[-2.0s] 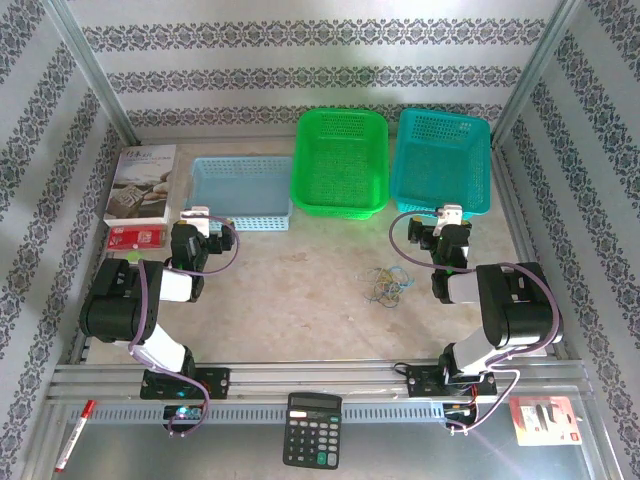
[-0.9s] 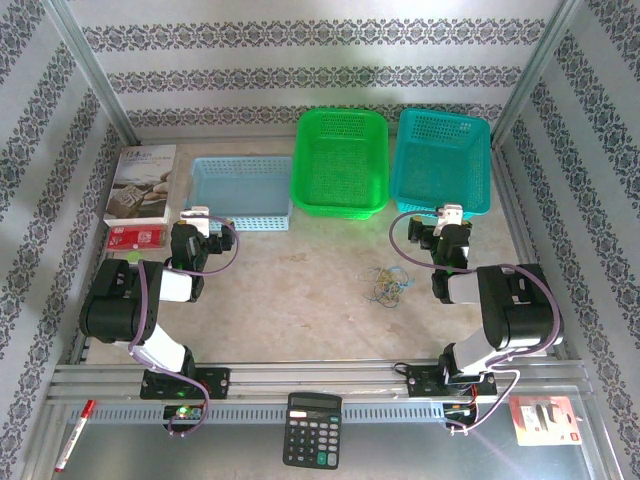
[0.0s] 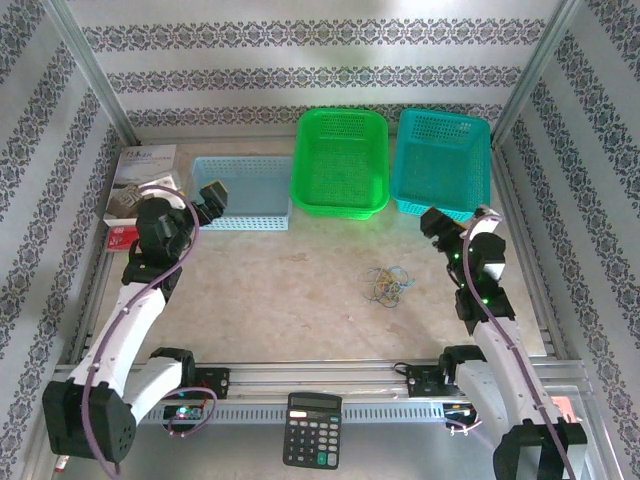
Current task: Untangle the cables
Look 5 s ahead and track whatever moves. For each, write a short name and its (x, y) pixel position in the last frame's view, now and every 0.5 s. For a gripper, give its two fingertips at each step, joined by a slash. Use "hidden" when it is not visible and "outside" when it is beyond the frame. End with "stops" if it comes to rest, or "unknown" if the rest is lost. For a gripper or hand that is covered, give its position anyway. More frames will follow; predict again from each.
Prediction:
blue cable: (393, 286) (390, 287) (342, 281) (340, 277) (337, 272) hidden hidden hidden (336, 268) stops
yellow cable: (385, 284) (385, 287) (339, 275) (333, 272) (327, 269) hidden hidden hidden (325, 267) stops
yellow cable: (387, 288) (387, 290) (340, 278) (334, 275) (328, 271) hidden hidden hidden (326, 269) stops
tangled bundle of cables: (386, 286) (385, 287) (337, 278) (332, 273) (327, 267) stops
robot's left gripper: (184, 193)/(217, 184) (251, 232)/(283, 232) (256, 238)/(288, 236) (258, 243)/(288, 241) (263, 243)/(291, 241) (262, 245)/(290, 242) stops
robot's right gripper: (430, 208)/(449, 221) (387, 266)/(411, 280) (328, 251)/(352, 261) (331, 243)/(360, 249) (334, 285)/(345, 283) (328, 292)/(336, 290) (331, 290)/(338, 288) (332, 286)/(341, 283) (338, 293)/(347, 291) (337, 290)/(345, 288) (340, 290)/(341, 290)

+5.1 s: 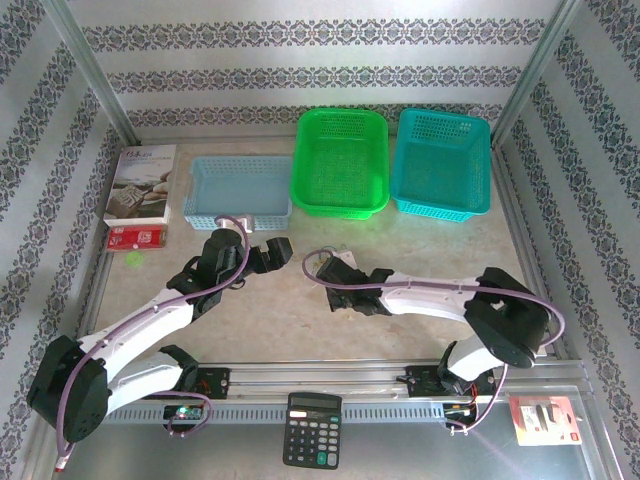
blue cable: (336, 268) (330, 260) (324, 266) (308, 272) (313, 268) (314, 253) (330, 214) (358, 205) (357, 215) (330, 218) (326, 215)
yellow cable: (325, 267) (321, 257) (317, 263) (317, 290) (321, 281) (312, 285) (317, 258) (357, 244) (359, 256) (328, 264) (327, 271)
yellow cable: (326, 269) (321, 259) (317, 265) (317, 293) (321, 285) (312, 288) (317, 261) (357, 247) (359, 259) (329, 267) (328, 275)
tangled bundle of cables: (327, 267) (320, 258) (318, 265) (314, 294) (318, 289) (310, 291) (316, 260) (355, 247) (356, 257) (325, 262) (328, 268)
robot's left gripper: (262, 249)/(289, 244) (263, 249)/(291, 245) (267, 246)/(295, 249) (284, 248)/(310, 260) (299, 249)/(325, 264) (308, 255)/(326, 265) (306, 261)/(323, 269) (306, 270)/(317, 275) (300, 255)/(320, 265) (312, 237)/(333, 253) (310, 240)/(332, 255)
robot's right gripper: (340, 290)/(340, 290) (332, 253)/(333, 253) (321, 234)/(321, 234) (315, 217)/(315, 217) (314, 217)/(314, 217) (318, 192)/(318, 192) (349, 140)/(349, 140) (363, 114)/(363, 114) (359, 132)/(359, 132) (339, 156)/(340, 156) (327, 163)/(327, 163)

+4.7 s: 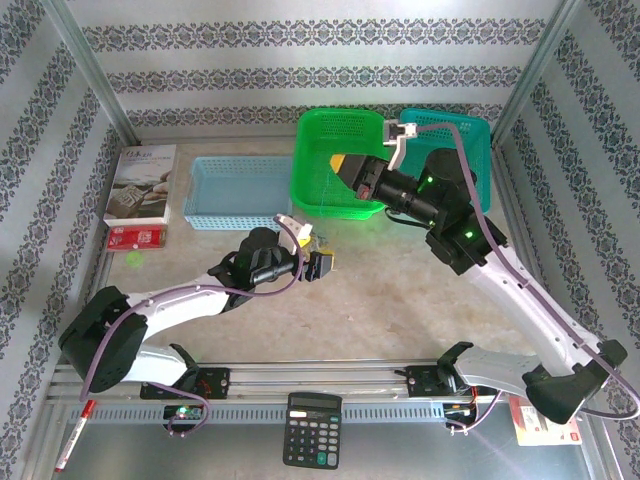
blue cable: (323, 210) (328, 218) (323, 218) (317, 217) (318, 205) (348, 145) (364, 108) (352, 110) (346, 134) (342, 168) (348, 172)
yellow cable: (321, 255) (331, 281) (327, 280) (323, 278) (319, 277) stops
yellow cable: (323, 258) (331, 287) (327, 286) (323, 284) (319, 284) stops
tangled bundle of cables: (320, 252) (333, 279) (328, 278) (323, 276) (318, 276) (314, 280) stops
robot's left gripper: (311, 239)/(333, 254) (313, 241)/(335, 256) (318, 247)/(337, 260) (311, 246)/(332, 261) (319, 259)/(326, 264) (313, 273)/(318, 276) (308, 256)/(326, 267) (283, 226)/(312, 240) (265, 224)/(298, 234) (260, 220)/(295, 228) (265, 225)/(298, 231)
robot's right gripper: (333, 160)/(333, 160) (325, 165)/(325, 165) (322, 167)/(322, 167) (318, 169)/(319, 169) (312, 148)/(313, 148) (385, 51)/(385, 51) (376, 41)/(376, 41) (359, 46)/(359, 46) (346, 57)/(346, 57) (337, 134)/(337, 135) (332, 113)/(345, 119)

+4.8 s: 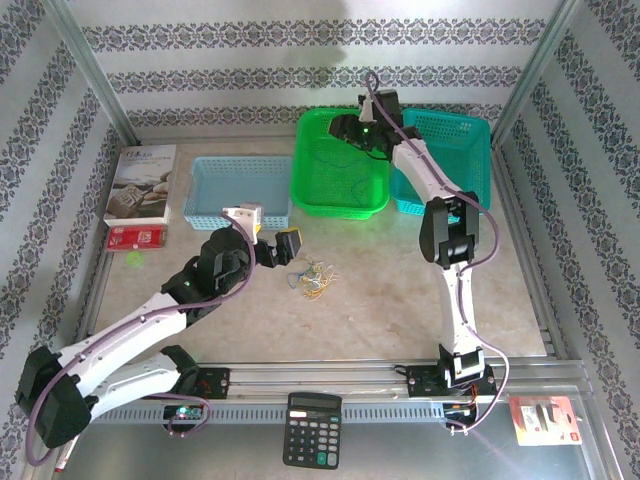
yellow cable: (316, 276) (316, 276) (316, 276) (316, 276) (316, 276) (315, 274) (314, 271) (312, 265) (311, 259) (318, 239) (314, 222)
robot's left gripper: (262, 223)/(296, 230) (263, 233)/(296, 237) (256, 247)/(288, 245) (256, 248)/(288, 245) (256, 247)/(287, 243) (257, 247)/(288, 244) (265, 248)/(295, 250) (284, 251)/(309, 259) (306, 252)/(314, 256) (313, 248)/(313, 248) (308, 244)/(319, 249)
robot's right gripper: (332, 129)/(344, 135) (323, 154)/(338, 156) (323, 258)/(338, 255) (312, 258)/(326, 252) (311, 263)/(319, 259) (315, 255)/(315, 255) (317, 240)/(317, 240) (320, 235)/(320, 235) (317, 226)/(317, 226) (328, 194)/(328, 195) (326, 181)/(327, 182)

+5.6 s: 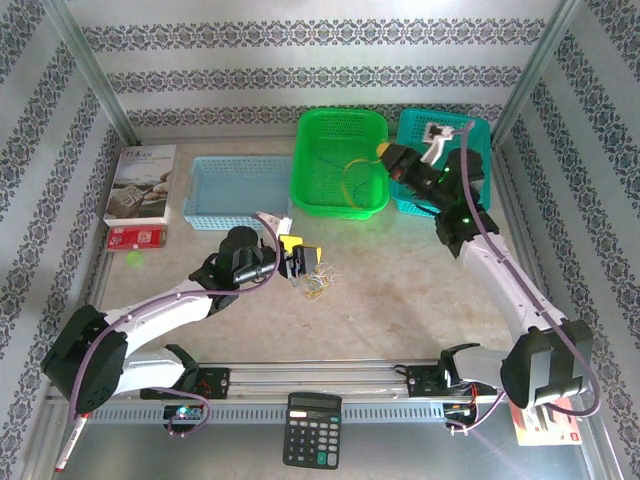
yellow cable: (353, 182) (417, 146) (421, 173) (426, 190) (432, 192) (438, 195) stops
teal plastic basket: (441, 164) (441, 164) (441, 164) (441, 167) (441, 173) (440, 180) stops
robot's left gripper: (303, 241)/(320, 250) (296, 237)/(320, 249) (297, 232)/(322, 243) (297, 231)/(322, 242) (295, 228)/(320, 239) (290, 229)/(315, 240) (284, 233)/(311, 242) (272, 251)/(301, 253) (279, 266)/(300, 267) (247, 256)/(273, 248) (226, 257)/(248, 241)
robot's right gripper: (379, 148)/(380, 148) (452, 119)/(452, 119) (441, 142)/(441, 142) (432, 195)/(433, 195) (441, 174)/(442, 174) (450, 149)/(460, 160) (422, 143)/(434, 154) (333, 241)/(349, 240) (323, 272)/(339, 269) (301, 278)/(313, 269) (292, 281)/(300, 273)

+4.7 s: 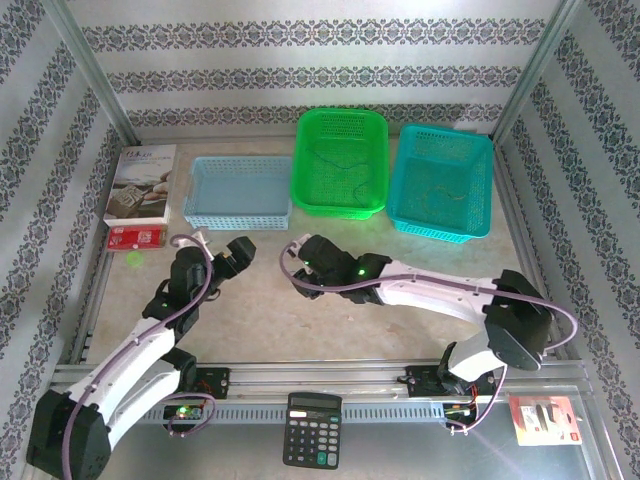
yellow cable: hidden hidden hidden (312, 284) (316, 276) (317, 275) (315, 273) (310, 244) (330, 207) (367, 193) (407, 187)
robot's left gripper: (228, 256)/(252, 242) (227, 257)/(248, 242) (228, 258)/(249, 242) (231, 261)/(251, 245) (249, 262)/(270, 255) (283, 265)/(308, 272) (300, 260)/(320, 269) (306, 270)/(315, 274) (305, 270)/(315, 275) (303, 259)/(323, 268) (302, 248)/(325, 258)
robot's right gripper: (298, 279)/(308, 270) (295, 282)/(303, 273) (300, 276)/(301, 275) (305, 254)/(306, 254) (316, 245)/(316, 245) (313, 244)/(313, 244) (309, 244)/(309, 244) (318, 205)/(318, 205) (347, 177)/(347, 177) (402, 154)/(402, 154) (449, 150)/(449, 150)

